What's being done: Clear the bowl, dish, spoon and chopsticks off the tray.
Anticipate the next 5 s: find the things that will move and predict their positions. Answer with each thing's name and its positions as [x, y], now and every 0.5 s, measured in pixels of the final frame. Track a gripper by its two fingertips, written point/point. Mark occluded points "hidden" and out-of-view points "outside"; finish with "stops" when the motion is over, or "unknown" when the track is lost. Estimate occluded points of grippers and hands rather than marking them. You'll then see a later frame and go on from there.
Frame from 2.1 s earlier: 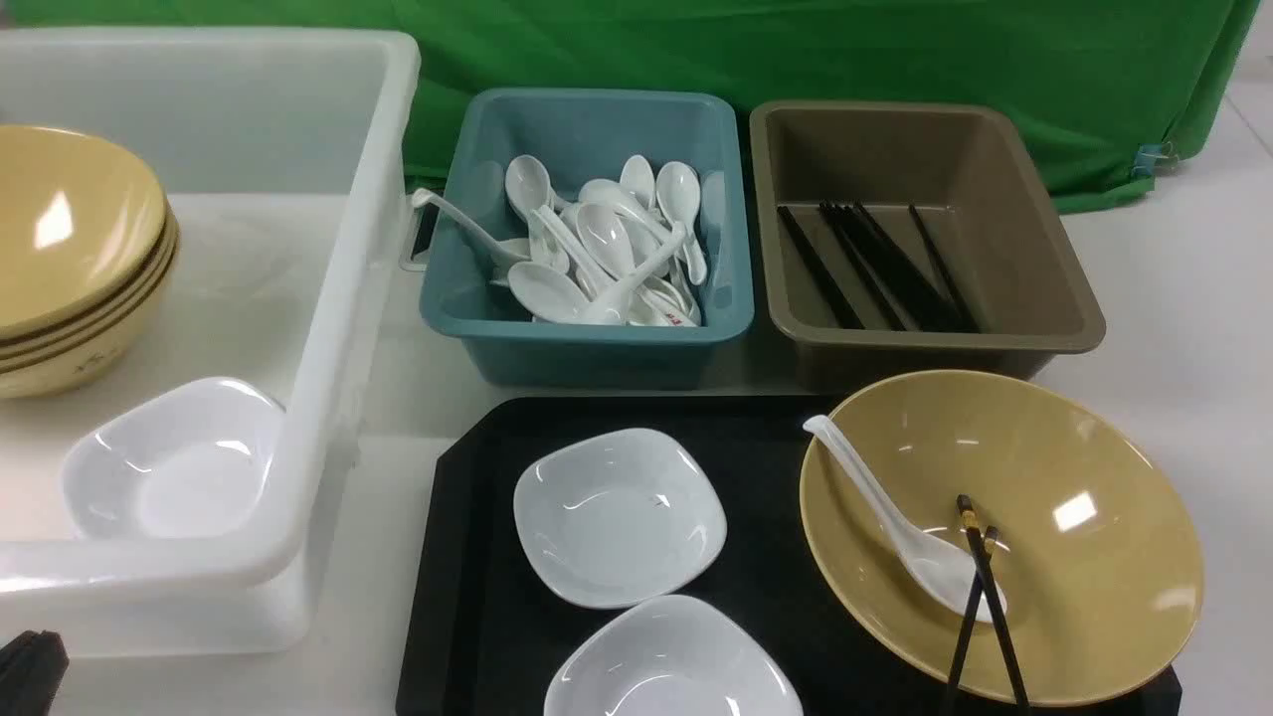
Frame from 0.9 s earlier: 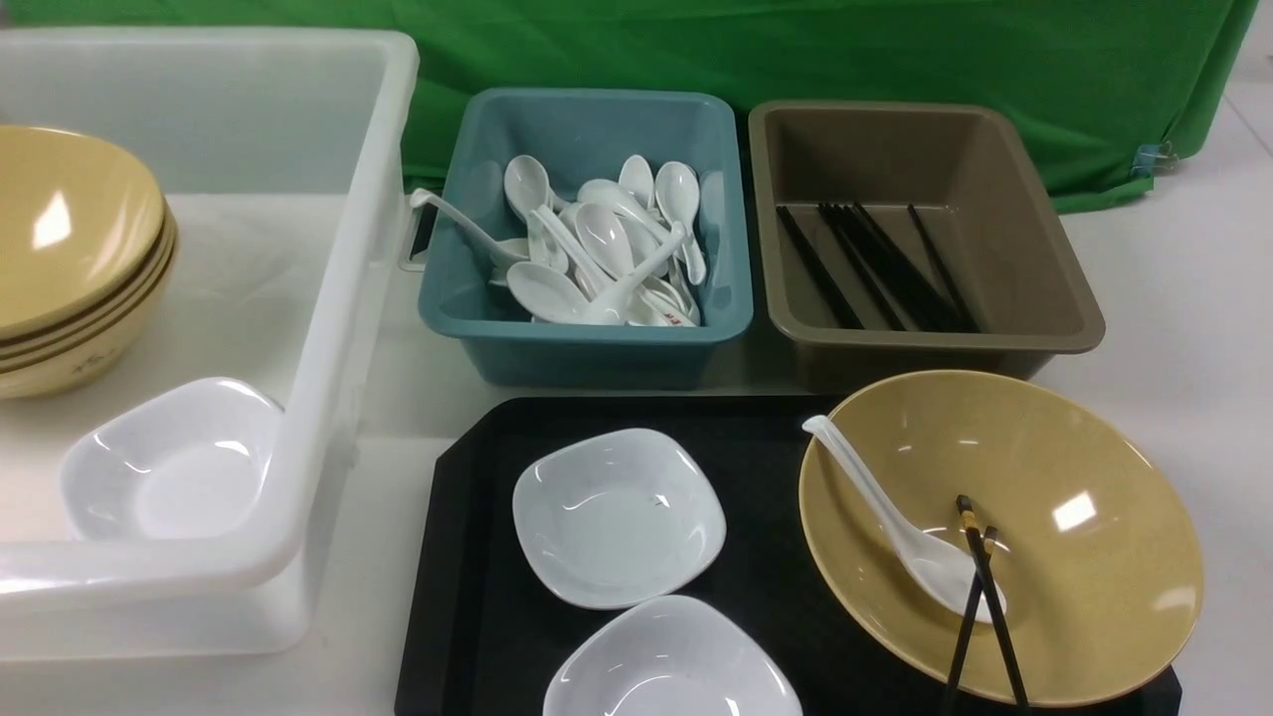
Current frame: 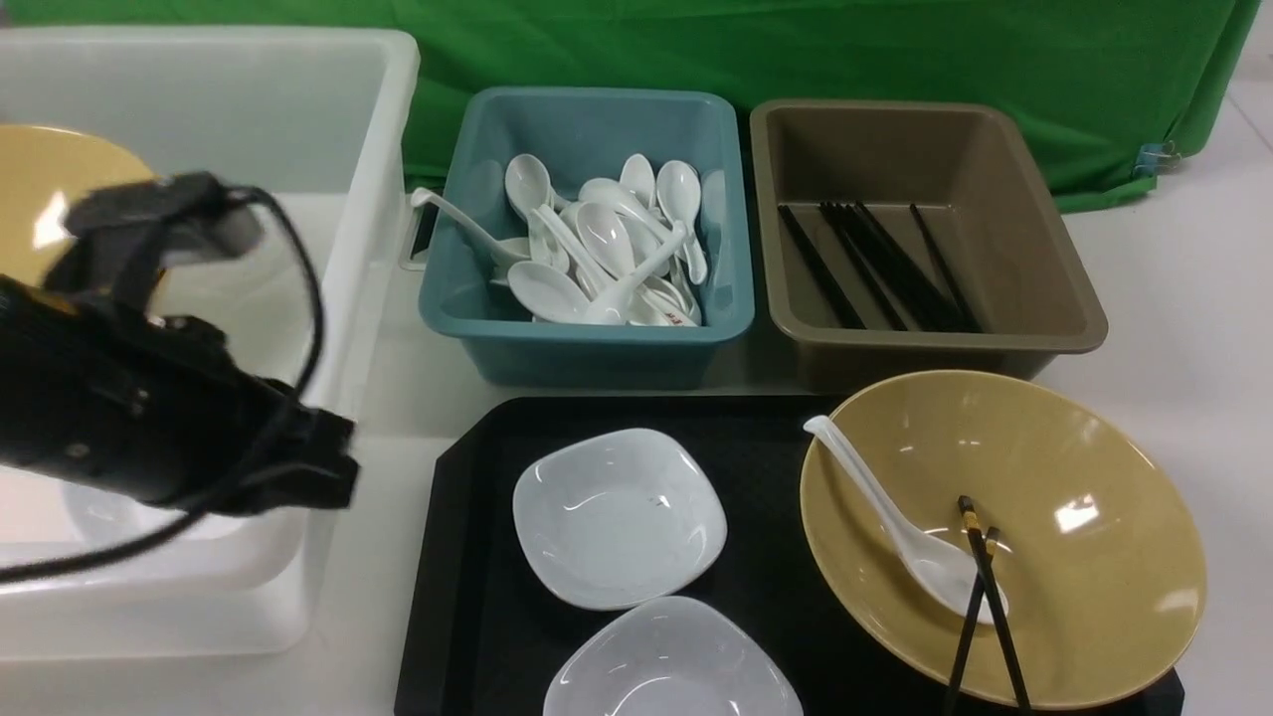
black chopstick: [997, 613] [997, 613] [1014, 607] [1036, 600] [1055, 537] [1006, 346] [931, 203] [908, 271] [933, 272] stops
black chopstick: [967, 629] [967, 629] [995, 621] [1031, 612] [1060, 547] [1008, 354] [931, 211] [854, 271] [814, 272] [798, 273] [798, 273]
white soup spoon: [915, 537] [915, 537] [914, 540] [914, 544] [913, 547] [913, 547] [913, 547] [913, 547] [913, 547] [851, 473] [748, 350]
robot's left gripper: [334, 478]/[335, 478] [553, 512]/[553, 512] [621, 500]/[621, 501] [657, 459]/[657, 459] [662, 427]/[662, 427] [692, 157]/[693, 157] [692, 139]/[692, 139] [692, 242]/[693, 243] [616, 362]/[617, 363] [617, 359]/[618, 359] [497, 119]/[498, 119]
robot's right gripper: outside [1013, 559]/[1031, 558] [953, 585]/[1013, 584] [974, 599]/[981, 599] [976, 490]/[983, 490] [993, 150]/[1000, 152] [910, 144]/[919, 147] [955, 121]/[965, 123] [860, 496]/[905, 457] [851, 497]/[862, 488] [751, 34]/[767, 28]

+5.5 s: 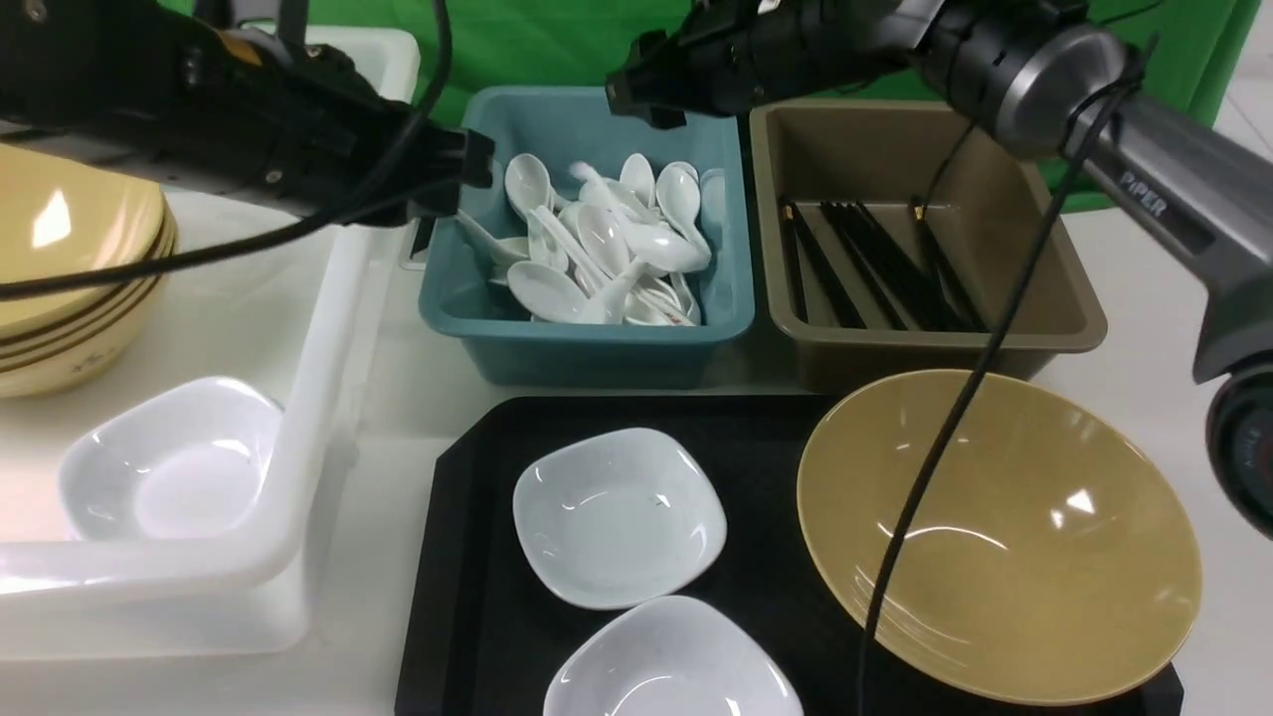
large yellow bowl: [1000, 537] [1000, 537] [1000, 537] [666, 352] [332, 167] [104, 95] [37, 195] [24, 212] stops
small white dish: [672, 688] [672, 688] [672, 688] [672, 688] [672, 688] [672, 688] [672, 688] [672, 688] [672, 688] [672, 688] [653, 666]
robot's left gripper: [451, 188]/[451, 188] [682, 387]/[683, 387] [784, 447]/[853, 464] [829, 502]/[838, 503] [556, 82]/[559, 81] outside outside outside [502, 519]/[506, 521] [542, 664]/[611, 710] [598, 675]/[616, 684]
robot's right gripper: [612, 104]/[655, 96] [909, 75]/[912, 73] [1226, 467]/[1228, 467] [1230, 500]/[1232, 499] [1071, 287]/[1072, 286] [609, 332]/[610, 331] [475, 189]/[476, 188] [749, 128]/[751, 126] [1094, 432]/[1096, 429] [1031, 610]/[1033, 607] [1038, 570]/[1039, 567]

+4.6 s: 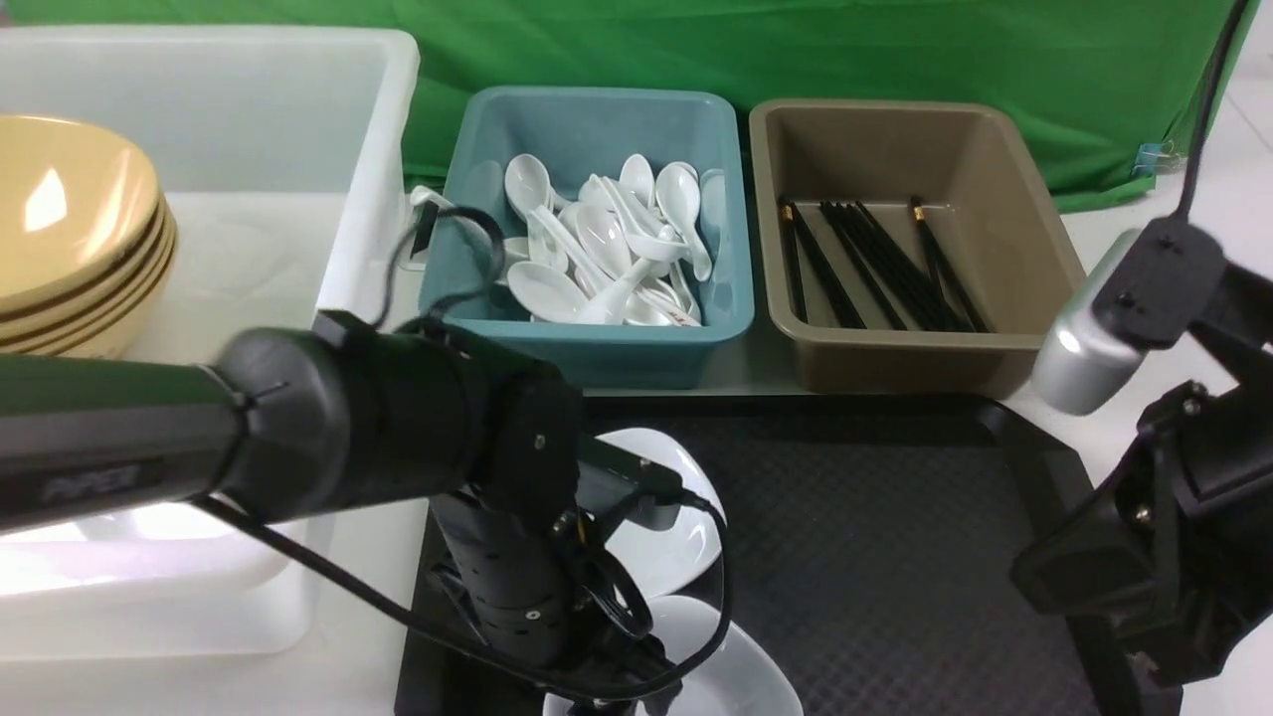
small white dish: [672, 688] [648, 660] [286, 265] [138, 421] [158, 462] [173, 463] stops
small white dish: [619, 517] [619, 517] [619, 517] [619, 517] [619, 517] [619, 517] [619, 517] [631, 433] [420, 276] [182, 313] [164, 457]
robot's left gripper: [547, 671]/outside [590, 623]/[597, 625] [19, 220]/[25, 219] [43, 431]/[55, 426] outside/[5, 296] [550, 402]/[554, 403] [526, 426]/[596, 460] [561, 479]/[577, 486] [347, 138]/[352, 138] [52, 450]/[56, 448] outside/[35, 422]
robot's right gripper: [1031, 589]/[1032, 586] [1037, 548]/[1038, 545] [651, 279]/[652, 276] [391, 298]/[393, 294] [574, 251]/[576, 247] [1017, 299]/[1020, 296] [1087, 364]/[1090, 361] [1082, 352]/[1085, 349] [748, 151]/[750, 148] [400, 237]/[402, 234] [448, 247]/[449, 244]

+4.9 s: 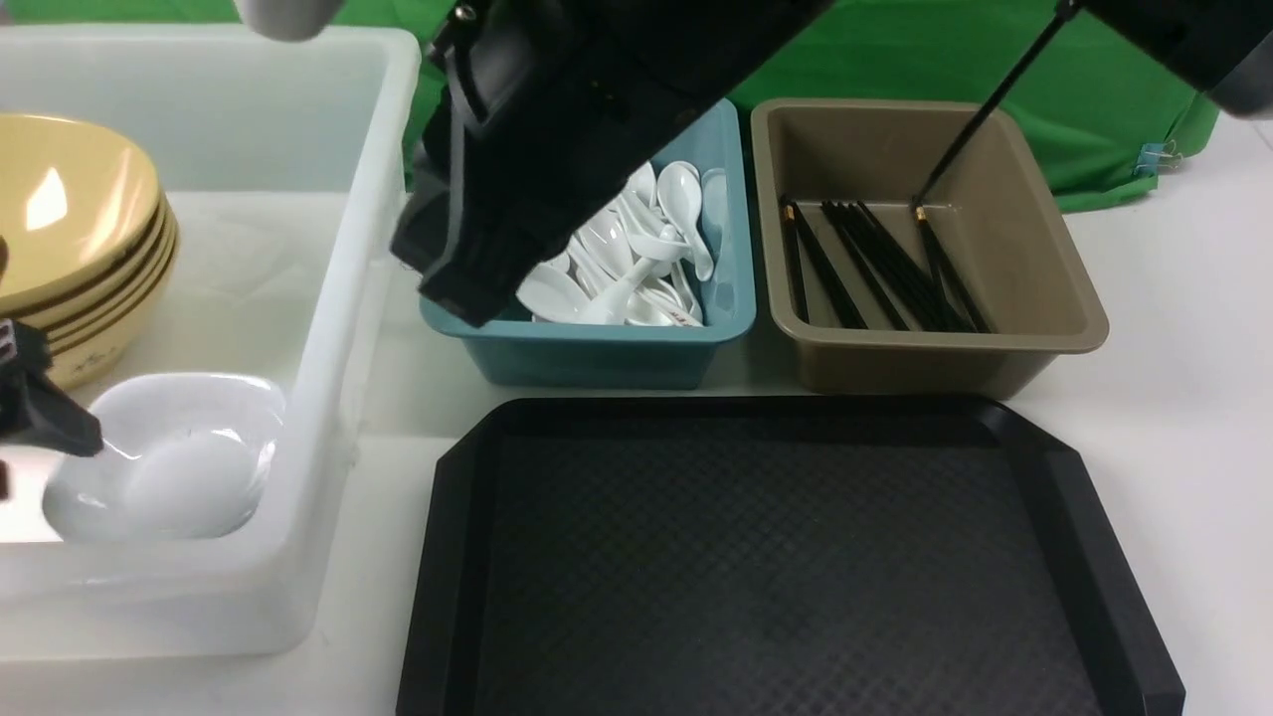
robot's left gripper: [14, 485]/[88, 451] [189, 259]/[193, 260] [199, 438]/[199, 438] [151, 517]/[152, 517] [133, 502]/[135, 503] [11, 619]/[14, 620] [37, 654]/[40, 654] stops
robot's right gripper: [412, 257]/[414, 254] outside outside outside outside outside outside outside outside outside outside

